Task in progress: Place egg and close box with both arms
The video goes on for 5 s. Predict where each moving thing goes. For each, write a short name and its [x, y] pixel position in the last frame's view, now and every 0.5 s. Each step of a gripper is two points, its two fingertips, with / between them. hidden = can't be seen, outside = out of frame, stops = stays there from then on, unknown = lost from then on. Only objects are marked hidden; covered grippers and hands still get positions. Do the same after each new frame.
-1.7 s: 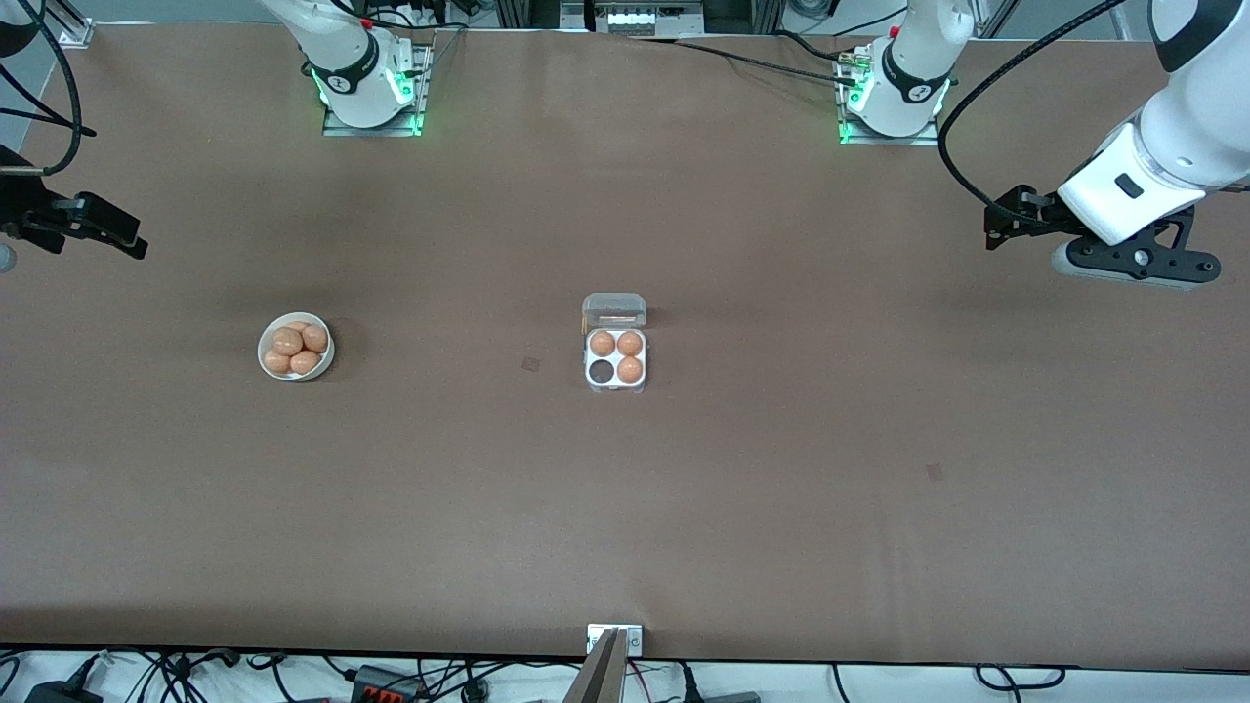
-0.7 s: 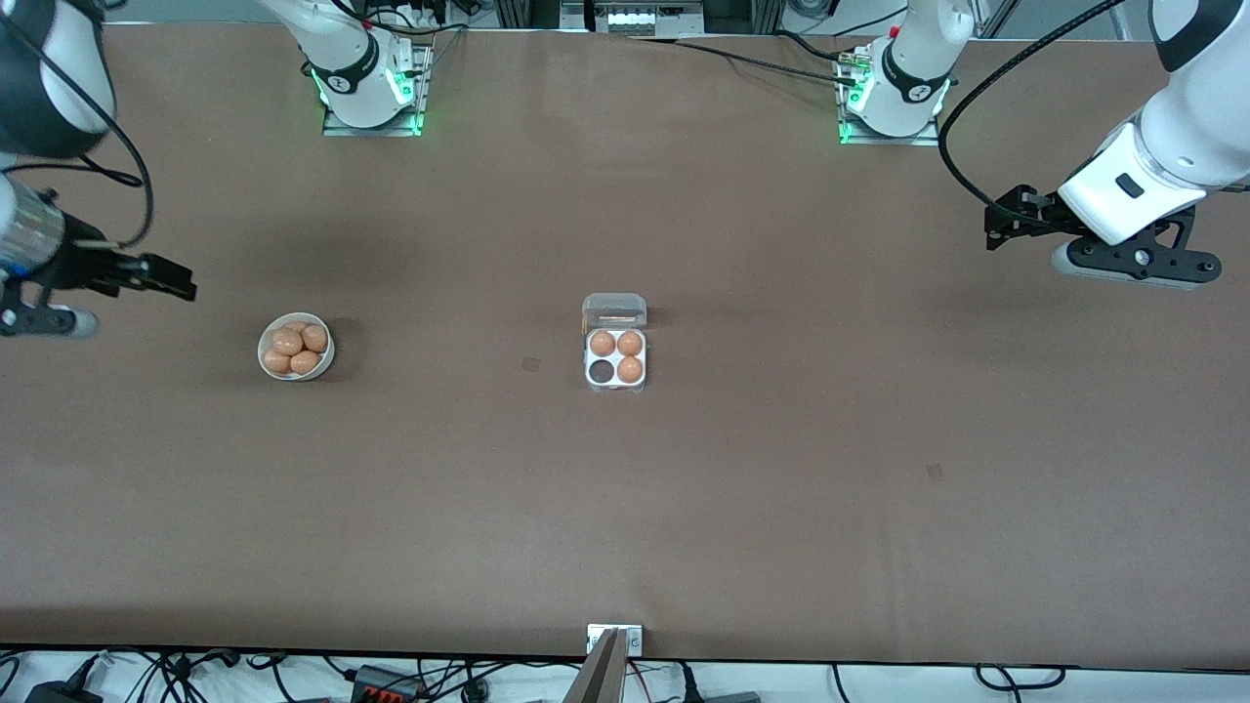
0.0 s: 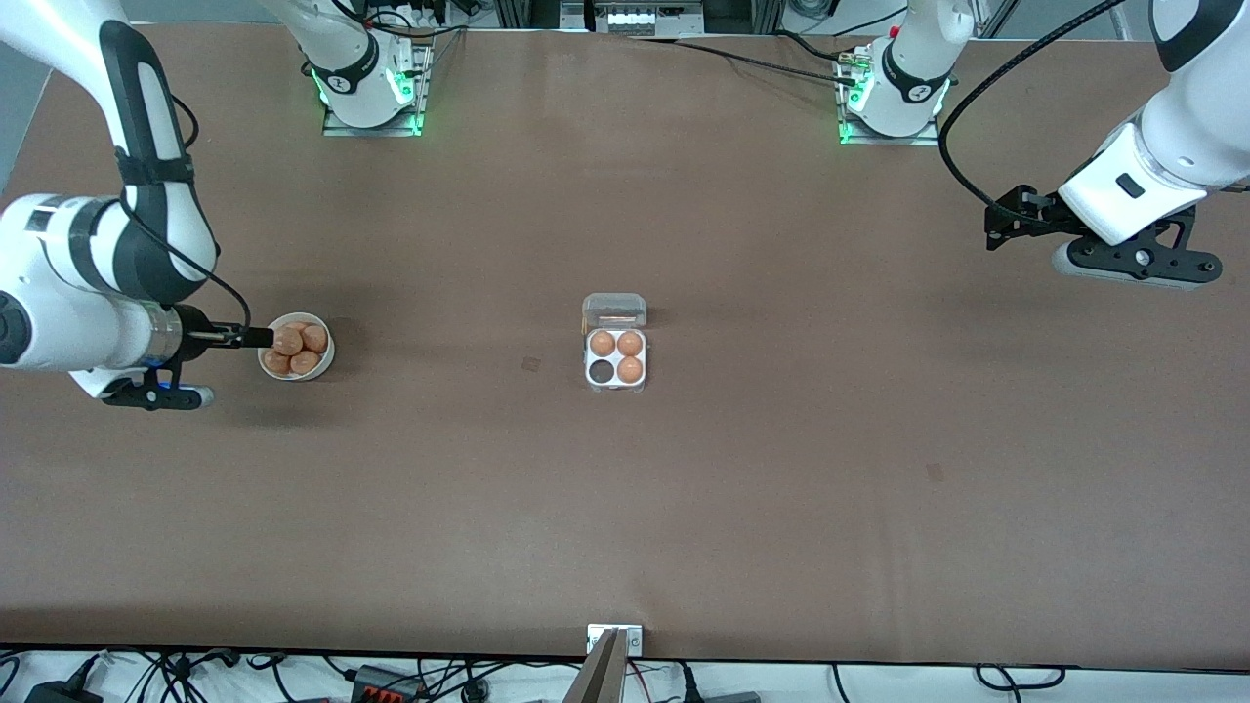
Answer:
brown egg: [287, 342] [287, 342] [287, 342] [287, 342] [287, 342] [287, 342] [287, 342] [287, 342] [325, 375] [441, 401] [525, 400]
robot's right gripper: [212, 334]/[269, 338] [241, 349]/[294, 339] [265, 349]/[315, 333] [271, 347]/[306, 334] [265, 348]/[298, 332] [272, 345]/[297, 333] [273, 344]/[296, 333] [269, 341]/[292, 330] [295, 374]/[319, 362] [427, 409]/[450, 395] [540, 408]/[563, 394]

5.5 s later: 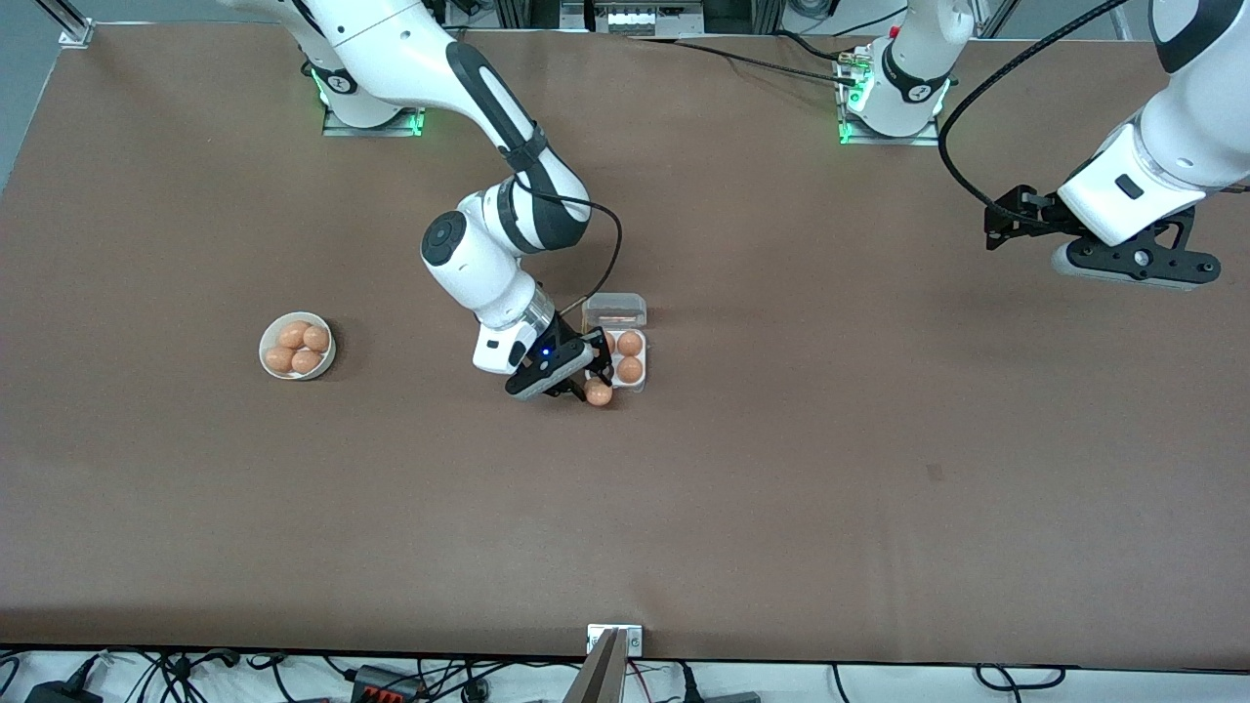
robot's left gripper: [991, 243]/[1069, 254] [989, 243]/[1067, 253] [988, 243]/[1067, 253] [989, 247]/[1067, 258] [986, 239]/[1064, 251] [975, 261]/[1034, 270] [994, 266]/[999, 267] [959, 255]/[960, 255] [845, 270]/[846, 270] [708, 276]/[709, 276] [633, 284]/[634, 285]
robot's right gripper: [584, 396]/[606, 383] [590, 382]/[612, 369] [584, 377]/[612, 363] [538, 391]/[586, 369] [455, 397]/[509, 377] [332, 383]/[387, 376] [242, 377]/[303, 380] [82, 320]/[155, 326] [46, 296]/[124, 303] [76, 273]/[150, 278] [80, 273]/[154, 277]

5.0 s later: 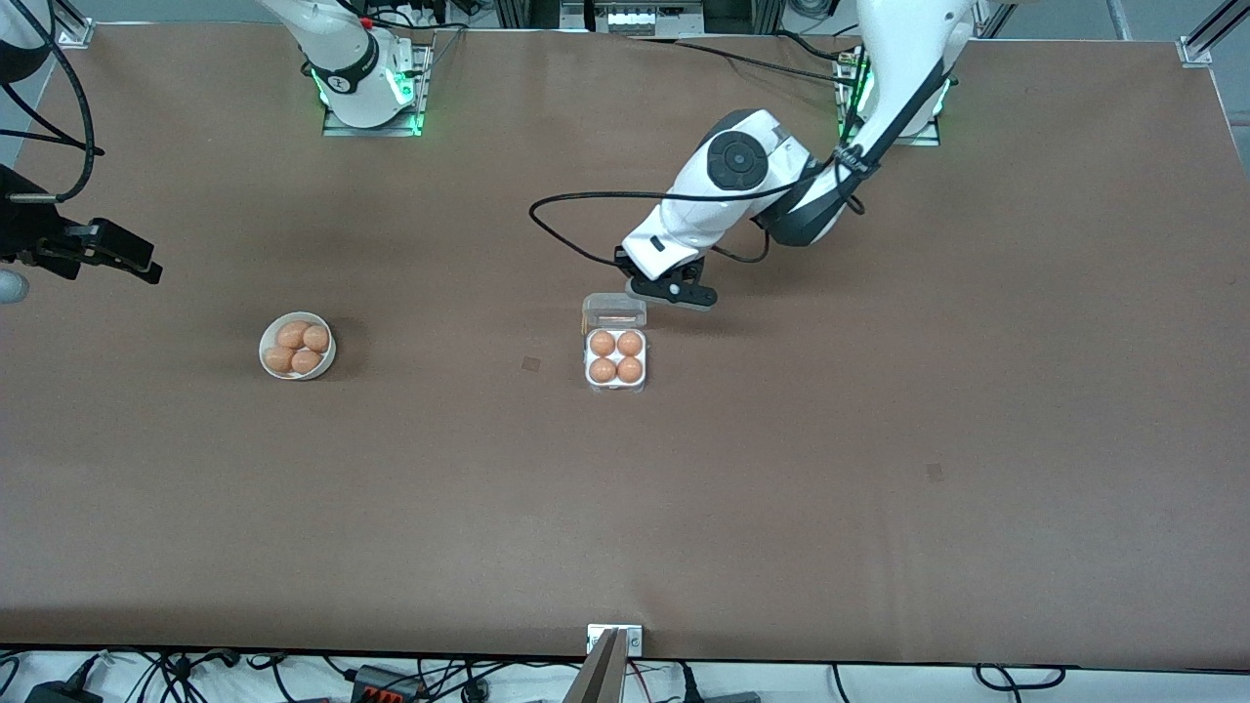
robot's left gripper: [636, 284]/[637, 284] [613, 292]/[614, 292] [624, 343]/[624, 344] [664, 309]/[665, 309] [753, 242]/[758, 242] [824, 255]/[848, 263] [873, 254]/[947, 269] [989, 272]/[1069, 272] [1079, 246]/[1160, 246] [1077, 243]/[1159, 243] [1080, 230]/[1163, 230]

